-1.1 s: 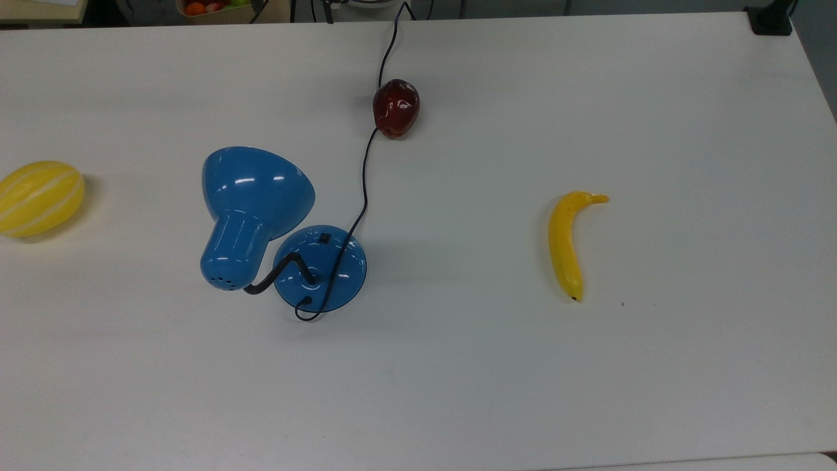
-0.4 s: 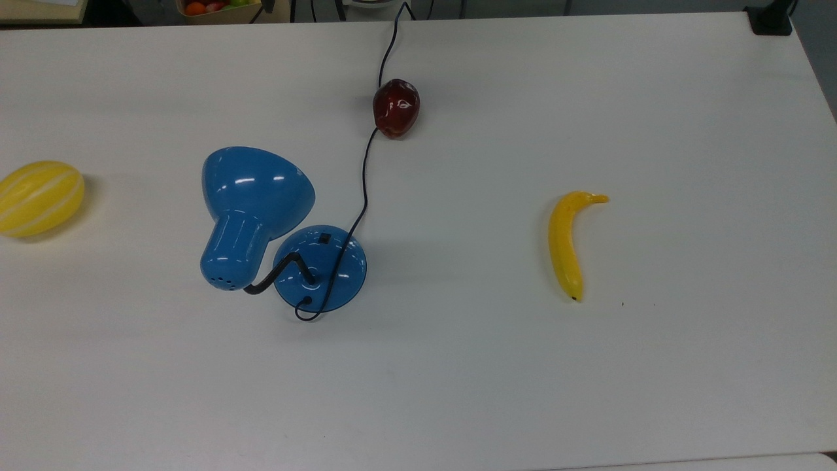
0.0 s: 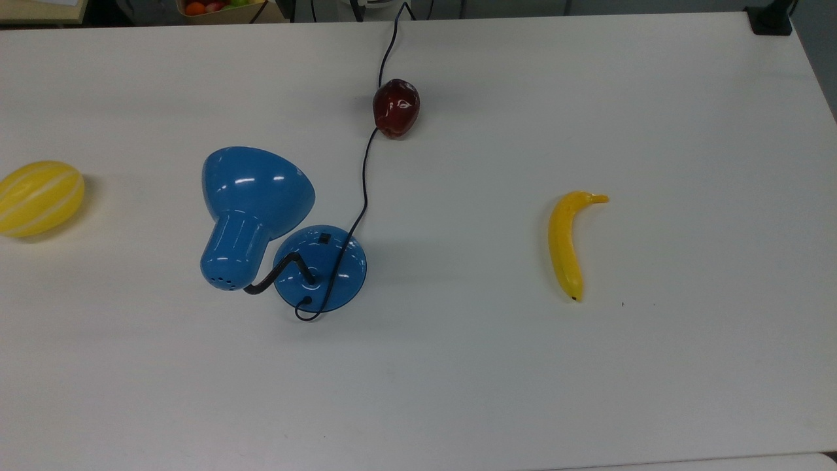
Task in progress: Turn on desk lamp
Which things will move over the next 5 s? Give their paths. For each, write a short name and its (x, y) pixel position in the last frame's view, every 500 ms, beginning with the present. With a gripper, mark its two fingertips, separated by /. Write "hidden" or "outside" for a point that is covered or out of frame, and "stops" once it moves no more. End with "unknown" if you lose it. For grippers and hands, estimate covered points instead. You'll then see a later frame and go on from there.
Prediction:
black robot gripper: (286, 18)/(360, 21) (289, 27)/(323, 30) (295, 73)/(301, 74) (295, 149)/(301, 150) (305, 203)/(312, 204) (308, 226)/(315, 227) (315, 236)/(322, 237) (320, 243)/(326, 245) (319, 248)/(326, 249) (318, 225)/(325, 226) (300, 107)/(311, 110)

